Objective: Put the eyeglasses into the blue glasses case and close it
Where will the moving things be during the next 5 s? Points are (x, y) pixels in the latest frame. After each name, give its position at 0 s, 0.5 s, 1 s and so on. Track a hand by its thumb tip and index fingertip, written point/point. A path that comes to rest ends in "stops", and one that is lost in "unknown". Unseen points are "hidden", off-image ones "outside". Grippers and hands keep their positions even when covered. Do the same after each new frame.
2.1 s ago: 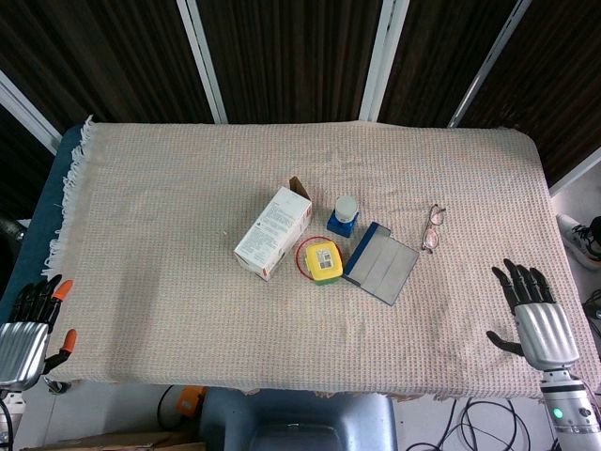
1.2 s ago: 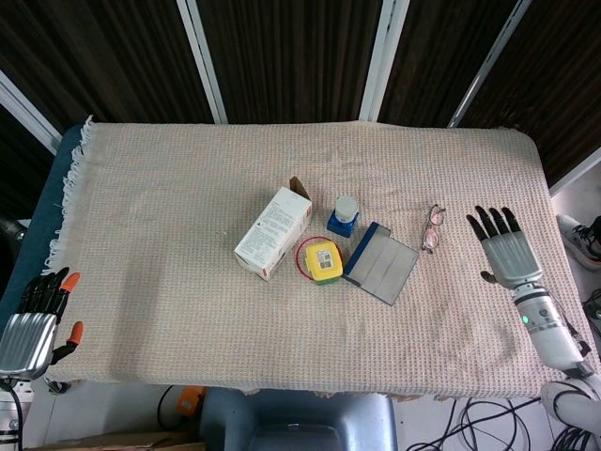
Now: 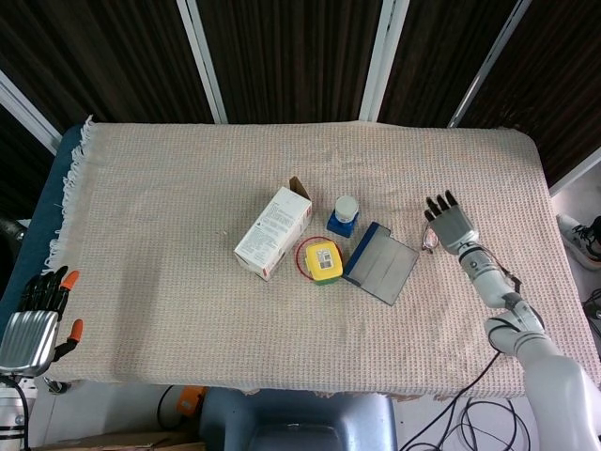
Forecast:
thin-framed eyeglasses: (433, 228) (437, 232) (448, 236) (450, 238) (450, 238) (450, 238) (450, 238) (450, 238) (448, 236) (434, 239) (406, 254)
right robot hand: (432, 237)/(426, 212) (447, 236)/(440, 215) (468, 247)/(462, 228) (468, 245)/(461, 222) (458, 246)/(458, 227) (462, 238)/(462, 228) (458, 239)/(458, 230) (454, 239)/(455, 232) (453, 238)/(454, 232) (438, 240)/(436, 231) (408, 251)/(399, 237)

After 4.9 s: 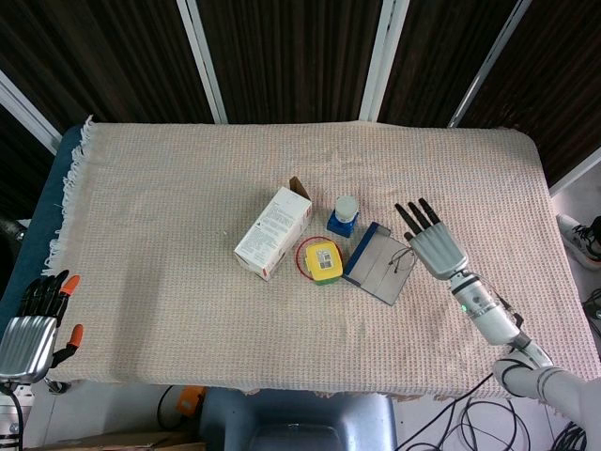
thin-framed eyeglasses: (410, 253) (387, 261) (370, 261) (367, 260) (366, 259) (367, 258) (367, 257) (367, 257) (366, 257) (362, 254) (354, 253)
blue glasses case: (380, 263) (380, 263) (380, 263) (380, 263) (380, 263) (380, 263) (380, 263) (380, 263) (380, 263) (375, 259) (367, 255)
right robot hand: (414, 249)/(406, 235) (383, 257)/(375, 247) (367, 259)/(360, 249) (365, 257)/(358, 248) (364, 257)/(356, 243) (387, 263)/(378, 249) (406, 271)/(395, 257) (401, 278)/(390, 264) (398, 278)/(387, 263) (392, 274)/(381, 259) (382, 267)/(370, 252)

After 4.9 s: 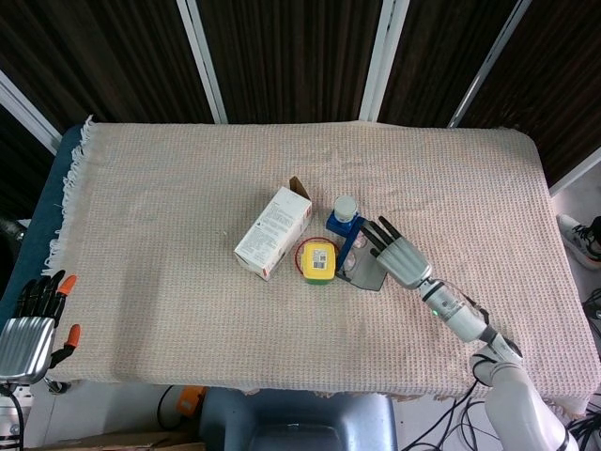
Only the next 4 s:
thin-framed eyeglasses: (354, 253) (356, 254) (366, 263) (377, 280) (366, 275) (362, 269) hidden hidden hidden
blue glasses case: (367, 255) (369, 256) (377, 266) (385, 283) (373, 278) (366, 269) (362, 266) (358, 264) (356, 263)
right robot hand: (383, 267)/(371, 251) (381, 270)/(369, 256) (391, 282)/(380, 270) (400, 299)/(389, 290) (387, 297)/(373, 281) (376, 283)/(364, 266) (366, 269)/(355, 252) (359, 261)/(344, 240) (355, 257)/(337, 234)

